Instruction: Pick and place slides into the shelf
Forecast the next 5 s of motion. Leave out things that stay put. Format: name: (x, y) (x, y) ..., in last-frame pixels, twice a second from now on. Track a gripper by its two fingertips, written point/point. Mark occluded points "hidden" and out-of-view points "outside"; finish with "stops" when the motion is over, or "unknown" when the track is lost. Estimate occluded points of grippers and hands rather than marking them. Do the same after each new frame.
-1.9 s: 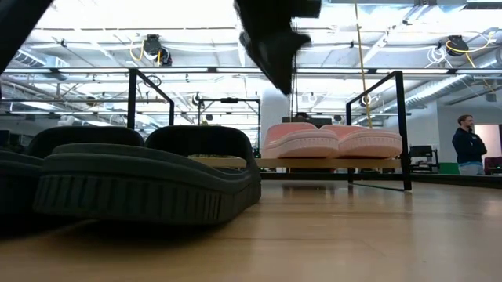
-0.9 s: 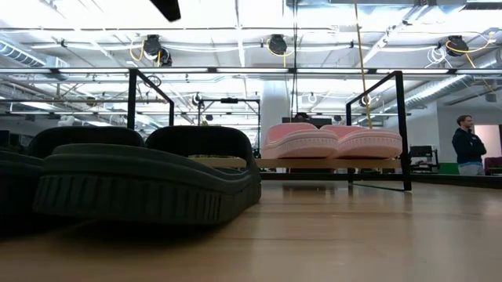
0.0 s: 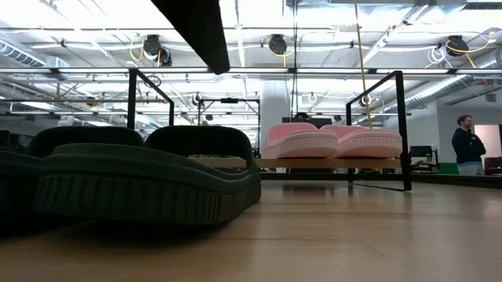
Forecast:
black slide sandal: (157, 177) (157, 177) (158, 175) (177, 163) (213, 124) (242, 53) (248, 74) (243, 69) (232, 17) (229, 45) (227, 74)
robot's left gripper: (224, 71)/(224, 71) (207, 108)/(202, 120) (223, 124)/(224, 139) (224, 146)/(226, 161) (238, 150)/(238, 151) (250, 54)/(250, 54) (251, 85)/(251, 85) (252, 88)/(252, 88) outside (248, 30)/(248, 30) (234, 86)/(234, 86)

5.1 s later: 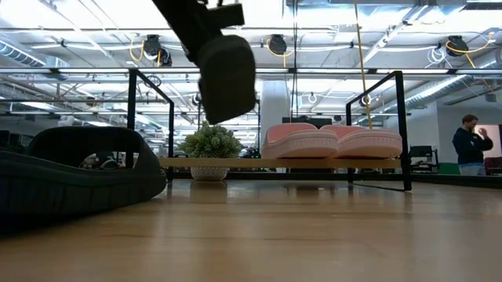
black slide sandal: (227, 80) (230, 104) (231, 120) (237, 124) (239, 133) (240, 132) (243, 132) (243, 135) (243, 137) (244, 138) (239, 136)
wooden shelf with black frame: (268, 149) (268, 149) (268, 149) (270, 149) (275, 149) (276, 149) (281, 149) stops
pink slide sandal: (300, 142) (300, 142) (300, 142) (302, 142) (306, 142) (308, 142) stops
pink slide sandal: (362, 143) (362, 143) (362, 143) (364, 143) (369, 143) (371, 143) (376, 143) stops
robot's left gripper: (235, 90)/(235, 90) (242, 114)/(242, 114) (241, 121)/(241, 121) (245, 122)/(245, 122) (250, 130)/(250, 130) (251, 129)/(251, 130) (252, 130)/(253, 132) (251, 130)/(253, 134) (250, 133)/(252, 137) (250, 137)/(253, 140) (251, 137)/(253, 140)

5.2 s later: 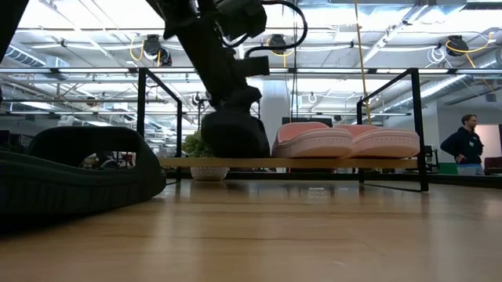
black slide sandal: (237, 135) (240, 127) (244, 130) (251, 139) (255, 141) stops
robot's left gripper: (252, 135)/(254, 138) (254, 133)/(257, 135) (252, 133)/(261, 136) (254, 148)/(264, 155) (255, 136)/(264, 144) (258, 132)/(266, 142) (259, 132)/(264, 143) (263, 133)/(271, 142) (269, 114)/(277, 123) (263, 124)/(270, 133) (265, 124)/(273, 132)

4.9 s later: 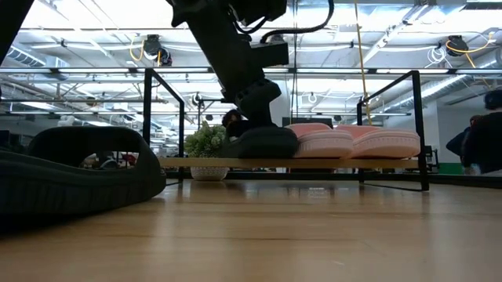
robot's left gripper: (265, 124)/(272, 133) (270, 107)/(279, 114) (228, 106)/(241, 110) (210, 91)/(232, 89) (227, 85)/(251, 73) (224, 102)/(246, 95) (225, 111)/(246, 108) (225, 120)/(247, 118) (225, 121)/(246, 119) (229, 129)/(250, 128) (230, 131)/(250, 131)

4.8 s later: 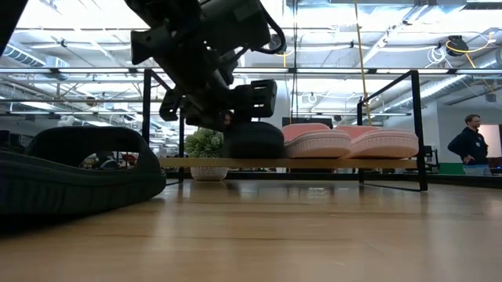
black slide sandal: (253, 140) (260, 140) (267, 141) (267, 141) (265, 141) stops
wooden shelf with black frame: (282, 149) (289, 149) (296, 149) (296, 149) (296, 149) (296, 149) (296, 149) (290, 149) stops
pink slide sandal: (314, 142) (321, 142) (329, 142) stops
pink slide sandal: (376, 143) (384, 143) (392, 143) stops
robot's left gripper: (230, 130)/(250, 130) (237, 131)/(250, 131) (240, 133)/(252, 132) (239, 129)/(251, 129) (236, 129)/(248, 128) (236, 130)/(249, 129) (238, 123)/(250, 122) (245, 66)/(257, 60) outside outside outside

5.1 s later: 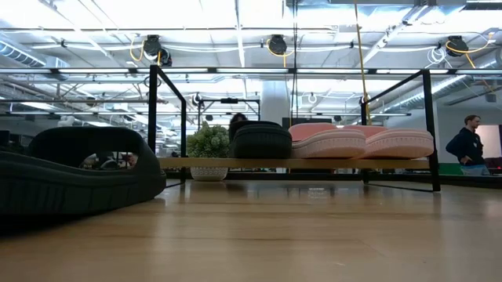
black slide sandal: (67, 175) (67, 175) (67, 175) (67, 175) (67, 175) (67, 175) (67, 175) (67, 175) (67, 175) (68, 172) (70, 165)
robot's left gripper: outside (74, 43)/(89, 7) (139, 47)/(156, 19) (147, 20)/(151, 12) outside (111, 65)/(111, 65) (61, 94)/(60, 94) (70, 97)/(70, 98) (79, 108)/(79, 115) (91, 106)/(92, 118) (99, 131)/(100, 143)

